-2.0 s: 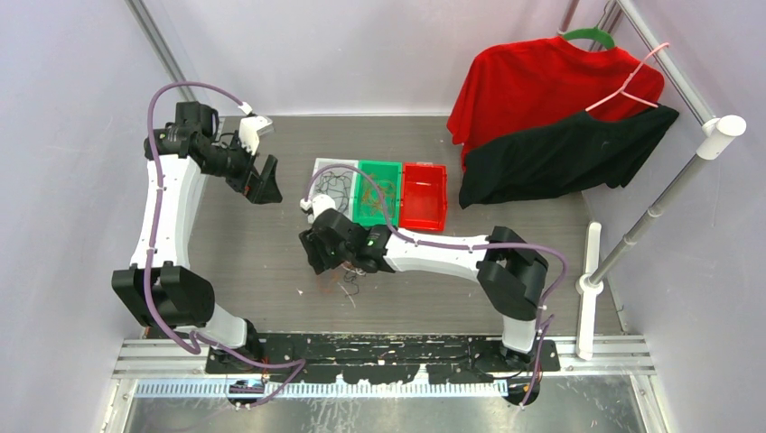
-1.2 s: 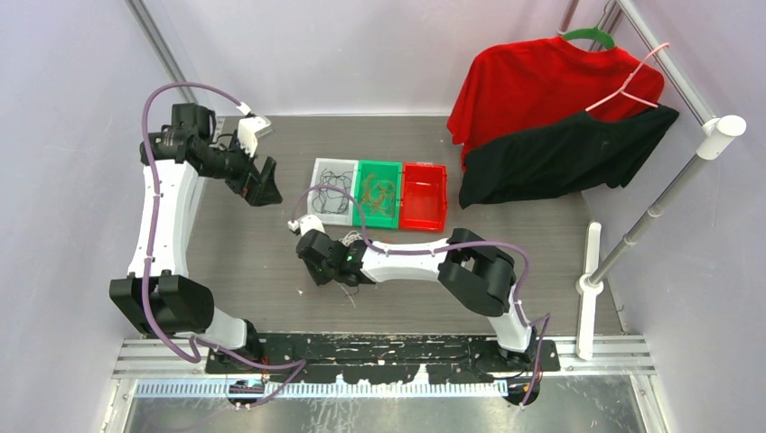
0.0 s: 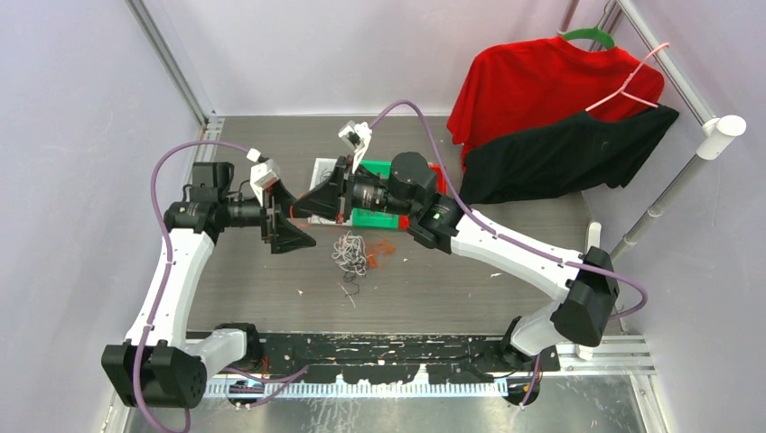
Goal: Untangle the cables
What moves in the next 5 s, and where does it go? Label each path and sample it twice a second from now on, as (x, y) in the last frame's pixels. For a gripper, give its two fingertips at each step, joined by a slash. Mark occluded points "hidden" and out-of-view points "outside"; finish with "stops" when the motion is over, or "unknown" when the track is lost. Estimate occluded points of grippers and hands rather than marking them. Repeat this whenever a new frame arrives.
orange cable: (326, 216) (296, 202) (319, 197) (321, 193) (334, 204) (335, 212) (336, 213) (334, 213) (346, 204) (368, 190) (376, 193)
white cable: (351, 252) (340, 274) (339, 250) stops
black cable: (351, 280) (365, 272) (356, 272) stops
robot's left gripper: (312, 215)/(316, 240) (325, 205)/(326, 210) (322, 181)/(322, 182) (322, 179)/(323, 179) (325, 193)/(325, 193) (324, 204)/(325, 205) (325, 204)/(325, 204) (323, 202)/(324, 202) (323, 201)/(325, 204) (309, 192)/(330, 219) (302, 195)/(324, 223)
robot's right gripper: (294, 204)/(294, 204) (285, 190)/(285, 190) (328, 232)/(342, 208) (346, 221)/(366, 198) (342, 215)/(360, 189) (326, 200)/(339, 184) (334, 188)/(338, 185) (335, 196)/(350, 180) (342, 199)/(342, 199) (372, 172)/(372, 172) (385, 182)/(386, 182)

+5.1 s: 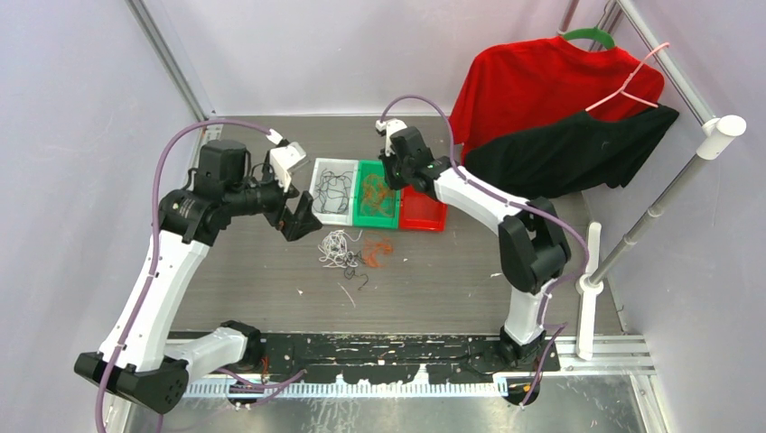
orange cable: (378, 252) (378, 252) (378, 252) (378, 252) (378, 252) (375, 245) (369, 227) (357, 221) (338, 238) (332, 233) (325, 223)
robot's left gripper: (301, 195)/(323, 224) (299, 192)/(321, 221) (298, 190)/(321, 220) (288, 182)/(315, 211) (281, 182)/(310, 207) (281, 188)/(309, 214) (292, 201)/(314, 230) (309, 214)/(323, 237) (324, 217)/(333, 227) (320, 216)/(320, 217) (316, 213)/(317, 214)
robot's right gripper: (387, 180)/(387, 180) (384, 187)/(385, 187) (373, 177)/(392, 164) (395, 169)/(431, 163) (384, 243)/(406, 241) (385, 243)/(387, 243) (382, 210)/(383, 210) (370, 212)/(370, 212) (345, 224)/(345, 224) (352, 227)/(356, 225) (345, 235)/(368, 220)

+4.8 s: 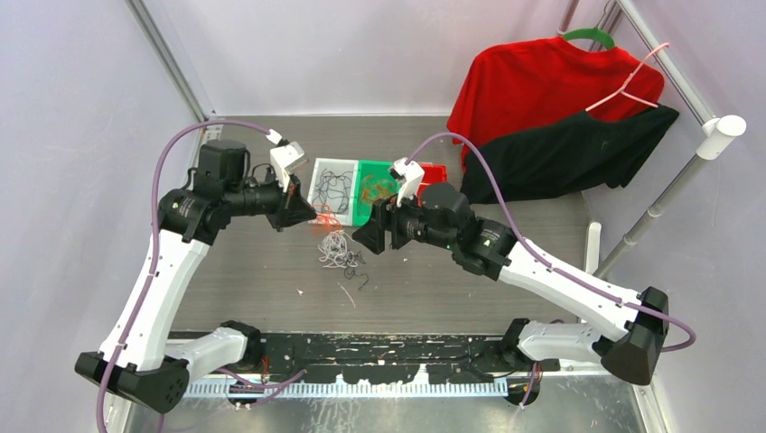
orange cable: (326, 220) (324, 230) (336, 225) (359, 210) (379, 197) (379, 197) (379, 197) (379, 197) (379, 197) hidden hidden
white cable: (339, 250) (339, 250) (339, 250) (339, 250) (339, 250) (339, 250) (339, 250) (339, 250) (331, 251) (315, 250) (313, 256)
black cable: (356, 272) (356, 272) (356, 272) (356, 272) (356, 272) (356, 272) (356, 272) (356, 272) (353, 268) (340, 265) (334, 268)
robot's left gripper: (316, 213)/(316, 213) (317, 214)/(318, 214) (312, 206)/(323, 222) (295, 196)/(319, 223) (292, 198)/(315, 226) (288, 197)/(313, 223) (277, 215)/(301, 234) (285, 225)/(303, 242) (284, 223)/(299, 238) (297, 227)/(304, 238) (299, 237)/(302, 241)
robot's right gripper: (354, 235)/(374, 223) (324, 238)/(340, 222) (335, 215)/(336, 215) (381, 173)/(381, 173) (380, 188)/(395, 184) (367, 187)/(385, 181) (341, 244)/(357, 235) (329, 236)/(333, 234) (324, 230)/(324, 230) (306, 219)/(306, 219) (309, 233)/(309, 233)

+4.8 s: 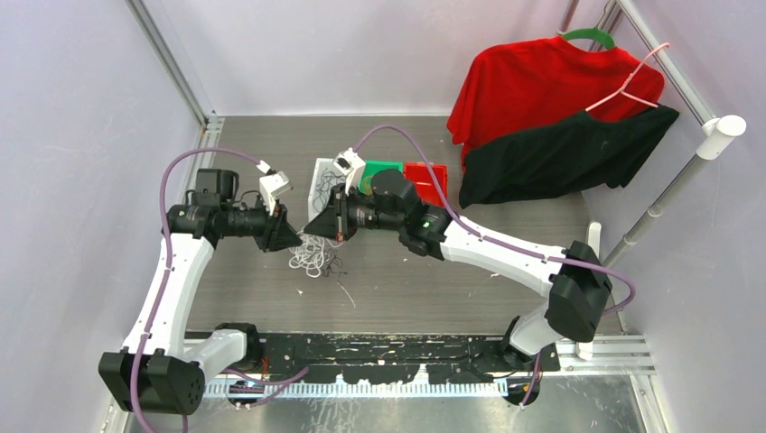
white cable: (312, 254) (315, 261) (316, 260) (317, 261) (317, 264) (315, 260) (313, 258) (308, 263) (295, 236) (297, 243) (306, 254)
black cable: (334, 264) (334, 275) (330, 280) (332, 278) (331, 280) (324, 276) (323, 270) (320, 285) (299, 257) (287, 261) (286, 278)
robot's left gripper: (299, 237)/(302, 241) (302, 240)/(302, 241) (300, 232)/(306, 244) (306, 238)/(309, 247) (304, 236)/(309, 255) (307, 228)/(311, 237) (310, 234)/(312, 239) (311, 229)/(311, 229) (295, 205)/(295, 206) (302, 201)/(302, 202) (309, 200)/(309, 201)
robot's right gripper: (306, 229)/(306, 229) (311, 235)/(311, 235) (308, 236)/(308, 236) (305, 235)/(305, 235) (309, 238)/(310, 238) (302, 239)/(302, 239) (300, 239)/(301, 239) (306, 238)/(306, 238) (326, 256)/(329, 255) (344, 223)/(355, 218) (325, 236)/(338, 222)

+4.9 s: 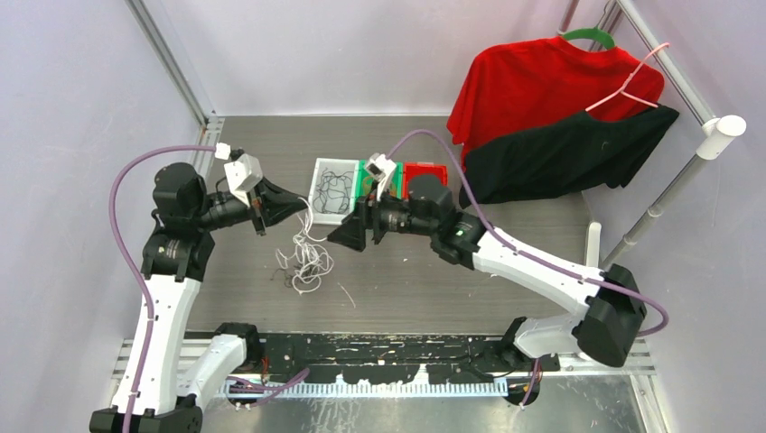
white cable: (305, 254) (309, 256) (311, 251) (313, 245) (307, 242) (289, 238) (271, 235) (269, 232) (284, 226) (278, 215) (281, 213)
black cable: (285, 278) (291, 278) (294, 279) (300, 280) (305, 281) (309, 285) (314, 289) (319, 288) (321, 286) (328, 266) (346, 270)
robot's left gripper: (308, 200)/(308, 201) (310, 202)/(310, 203) (311, 191)/(312, 192) (298, 165)/(298, 166) (281, 129)/(281, 130) (240, 63)/(241, 64) (156, 1)/(159, 3) (225, 43)/(226, 44) (226, 45)/(228, 47) (198, 24)/(200, 27) outside
robot's right gripper: (330, 234)/(343, 220) (294, 243)/(307, 224) (288, 232)/(303, 219) (308, 250)/(320, 244) (332, 266)/(346, 260) (337, 270)/(354, 263) (343, 271)/(363, 263) (313, 251)/(331, 233) (283, 234)/(296, 223) (292, 242)/(305, 233) (306, 254)/(320, 246)

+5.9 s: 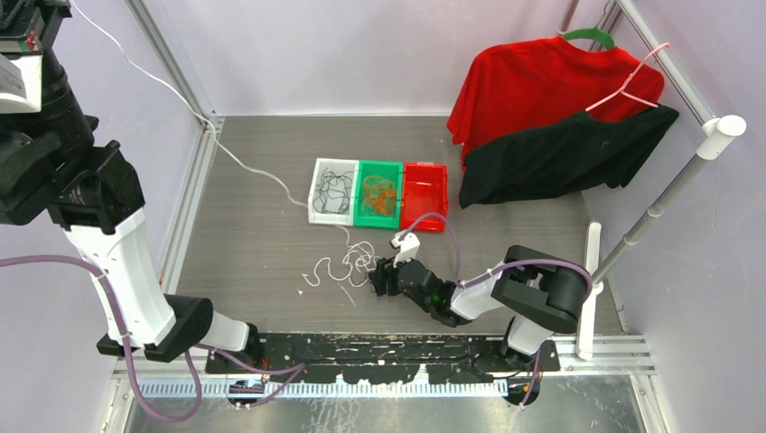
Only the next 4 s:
white cable: (287, 209) (299, 215) (320, 224) (328, 227) (336, 240) (345, 254) (349, 260) stops
black cable: (378, 278) (394, 279) (414, 282) (425, 285) stops
robot's left gripper: outside outside outside outside (197, 23)/(199, 24) (291, 212)/(293, 217) (334, 246)/(332, 253) (345, 241)/(337, 255) (349, 245)/(342, 253)
robot's right gripper: (371, 273)/(387, 266) (393, 270)/(410, 269) (423, 267)/(439, 270) (413, 261)/(437, 260) (359, 252)/(381, 237) (372, 246)/(394, 235) (387, 236)/(408, 230) (393, 239)/(412, 236) (391, 239)/(408, 237)

